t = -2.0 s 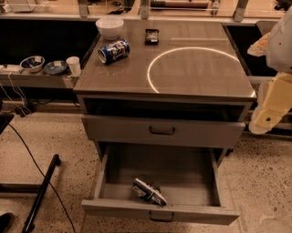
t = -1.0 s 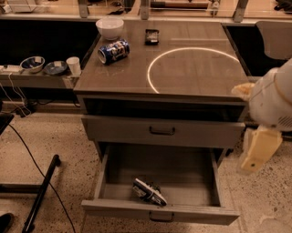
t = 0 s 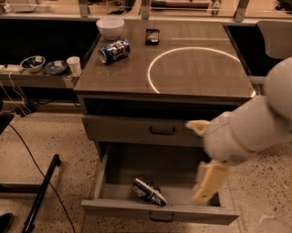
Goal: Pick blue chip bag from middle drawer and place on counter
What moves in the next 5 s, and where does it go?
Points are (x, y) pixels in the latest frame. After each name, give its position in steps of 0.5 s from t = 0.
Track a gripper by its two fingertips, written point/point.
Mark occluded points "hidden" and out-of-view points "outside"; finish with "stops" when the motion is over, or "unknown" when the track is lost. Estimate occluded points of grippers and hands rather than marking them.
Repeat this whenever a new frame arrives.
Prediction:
blue chip bag: (149, 192) (149, 192) (149, 192) (149, 192) (149, 192) (149, 192) (149, 192) (149, 192) (148, 191) (147, 190) (146, 185)
robot gripper: (194, 201)/(186, 125) (176, 208)/(174, 132) (158, 215)/(162, 139) (143, 218)/(154, 153) (137, 218)/(154, 163) (139, 210)/(158, 158) (140, 202)/(162, 154) (135, 198)/(154, 160) (133, 192)/(147, 167) (132, 187)/(140, 175) (136, 177)/(144, 170)

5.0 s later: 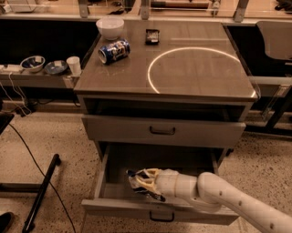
blue chip bag: (146, 185) (187, 171) (230, 157) (263, 127) (256, 87) (242, 56) (239, 60) (218, 49) (197, 33) (182, 25) (175, 33)
robot gripper: (136, 177)/(144, 170) (180, 164)/(182, 158) (222, 147)/(224, 140) (269, 106)/(271, 99) (257, 63)/(259, 54) (230, 32)/(234, 23) (224, 36)/(230, 28) (206, 28)/(212, 22) (190, 10)/(193, 6) (178, 3)/(182, 0) (169, 4)/(174, 0)

